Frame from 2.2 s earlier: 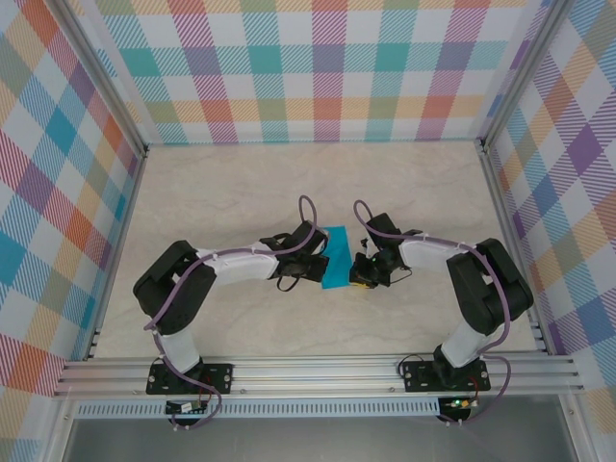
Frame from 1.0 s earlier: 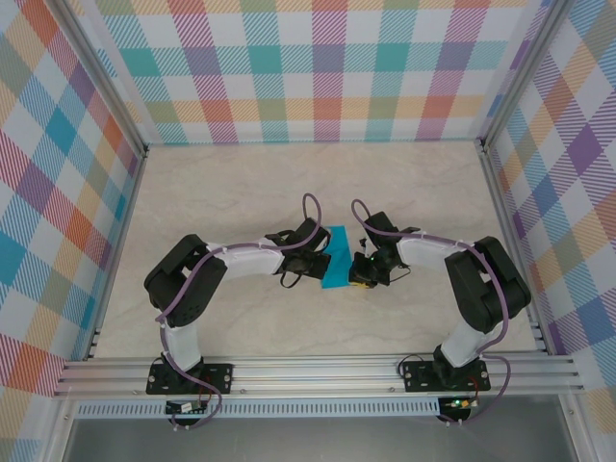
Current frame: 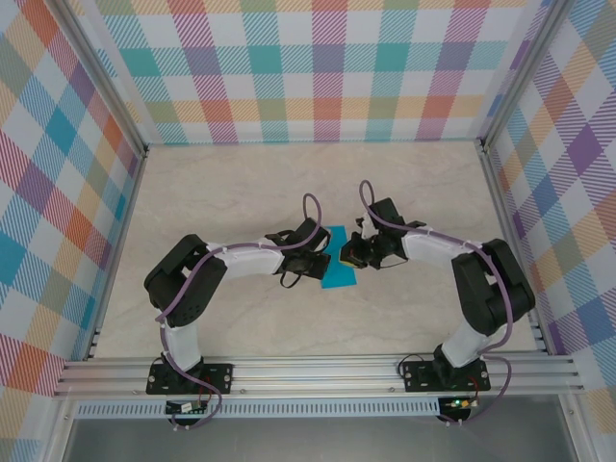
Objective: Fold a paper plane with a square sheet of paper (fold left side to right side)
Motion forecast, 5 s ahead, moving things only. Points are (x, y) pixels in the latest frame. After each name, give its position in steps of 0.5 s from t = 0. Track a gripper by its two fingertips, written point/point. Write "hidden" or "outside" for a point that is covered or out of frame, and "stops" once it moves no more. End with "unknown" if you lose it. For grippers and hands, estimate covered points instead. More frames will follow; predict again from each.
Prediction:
robot's left gripper: (320, 266)/(320, 266) (320, 267)/(320, 267) (320, 267)/(320, 267) (318, 267)/(322, 268) (319, 267)/(328, 270) (333, 274)/(341, 276) (331, 277)/(337, 278) (327, 280)/(332, 281) (324, 283)/(328, 284) stops
robot's right gripper: (340, 260)/(341, 260) (333, 257)/(333, 257) (336, 261)/(336, 261) (337, 262)/(337, 262) (337, 262)/(337, 262) (337, 262)/(337, 262) (337, 262)/(337, 262) (337, 262)/(337, 262) (337, 262)/(338, 263) (338, 255)/(338, 255) (329, 268)/(329, 268)

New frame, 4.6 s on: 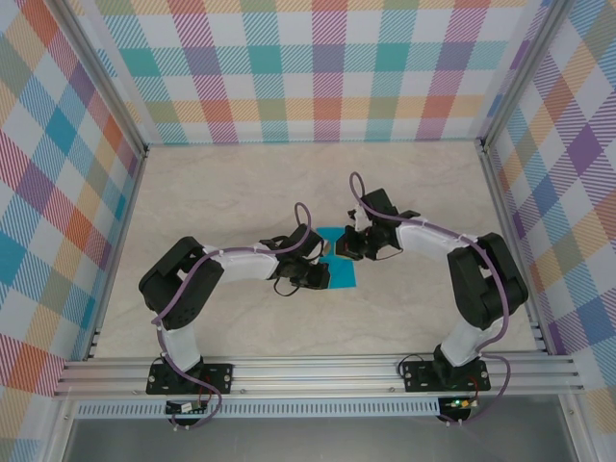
robot's right gripper: (335, 254)/(335, 254) (329, 271)/(329, 271) (332, 272)/(332, 272) (342, 262)/(342, 262) (348, 258)/(348, 259) (341, 259)/(341, 259) (335, 271)/(335, 271) (344, 267)/(344, 267) (357, 260)/(357, 260) (361, 257)/(361, 257) (361, 257)/(361, 257)

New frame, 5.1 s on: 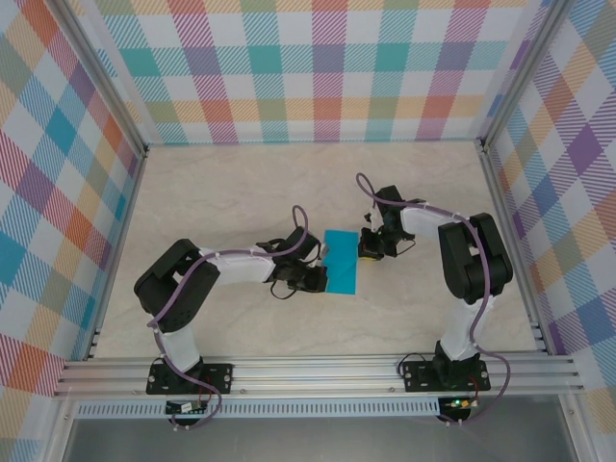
blue paper sheet: (340, 262) (340, 262) (339, 262) (339, 262) (339, 262) (339, 262) (338, 261) (338, 260) (342, 229) (345, 189) (339, 177)
robot's left gripper: (323, 287)/(323, 287) (323, 287)/(323, 287) (323, 288)/(323, 288) (318, 293)/(318, 293) (307, 286)/(314, 287) (325, 273)/(334, 272) (325, 267)/(325, 267) (321, 269)/(323, 269) (288, 252)/(311, 249) (289, 229)/(306, 221) (315, 212)/(318, 207)
robot's right gripper: (361, 257)/(361, 257) (351, 258)/(351, 258) (343, 270)/(343, 270) (343, 270)/(343, 270) (341, 250)/(355, 253) (353, 266)/(373, 271) (344, 263)/(360, 269) (335, 262)/(345, 268) (336, 257)/(337, 257) (348, 195)/(348, 195) (339, 185)/(339, 185)

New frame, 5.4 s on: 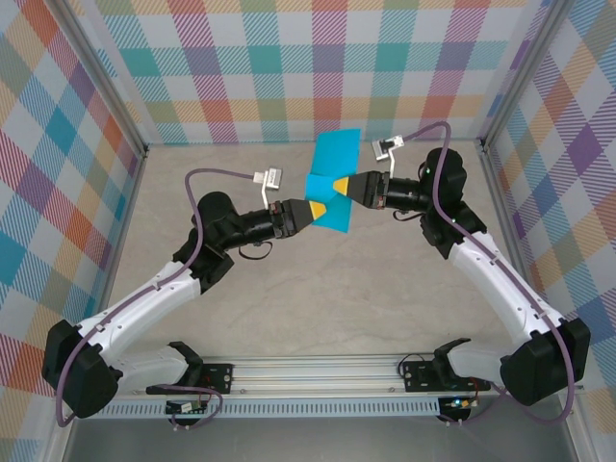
blue paper sheet: (332, 180) (331, 187) (331, 188) (320, 209) (309, 231) (297, 253) (301, 260) stops
robot's left gripper: (324, 211)/(325, 209) (322, 217)/(324, 217) (321, 216)/(321, 216) (309, 234)/(309, 234) (288, 244)/(288, 244) (294, 272)/(294, 272) (308, 275)/(319, 283) (294, 254)/(321, 260) (266, 273)/(287, 262) (282, 267)/(298, 257) (289, 255)/(295, 251)
robot's right gripper: (334, 186)/(334, 186) (335, 190)/(335, 190) (334, 194)/(336, 195) (366, 208)/(388, 215) (414, 233)/(453, 244) (452, 235)/(495, 250) (448, 238)/(493, 250) (404, 239)/(442, 244) (337, 253)/(366, 254) (332, 258)/(362, 257) (326, 269)/(355, 262)

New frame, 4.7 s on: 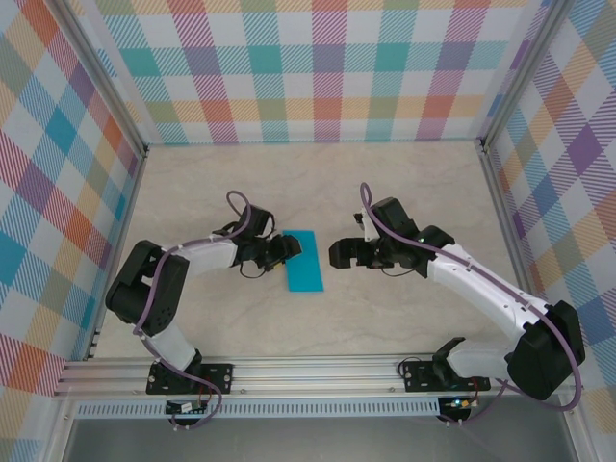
robot's left gripper: (285, 260)/(298, 252) (291, 253)/(294, 252) (292, 253)/(293, 252) (292, 253)/(293, 252) (285, 253)/(293, 249) (287, 232)/(294, 229) (311, 242)/(314, 241) stops
robot's right gripper: (332, 258)/(361, 257) (314, 292)/(340, 273) (296, 313)/(310, 284) (290, 295)/(297, 279) (296, 285)/(296, 285) (296, 288)/(296, 288) (300, 286)/(300, 286) (305, 281)/(305, 281) (314, 270)/(314, 270) (319, 269)/(319, 269) (318, 267)/(318, 267)

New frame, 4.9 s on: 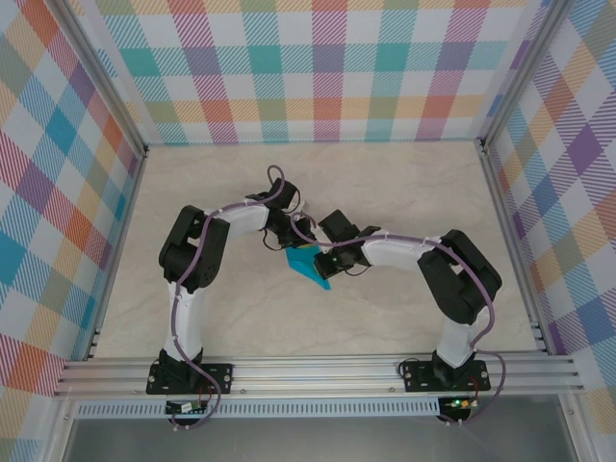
robot's left gripper: (313, 245)/(315, 245) (313, 245)/(315, 245) (313, 245)/(315, 245) (313, 245)/(315, 245) (313, 245)/(315, 245) (313, 245)/(315, 245) (313, 245)/(315, 245) (313, 245)/(315, 245) (313, 245)/(317, 244) (309, 224)/(315, 222) (290, 237)/(291, 236)

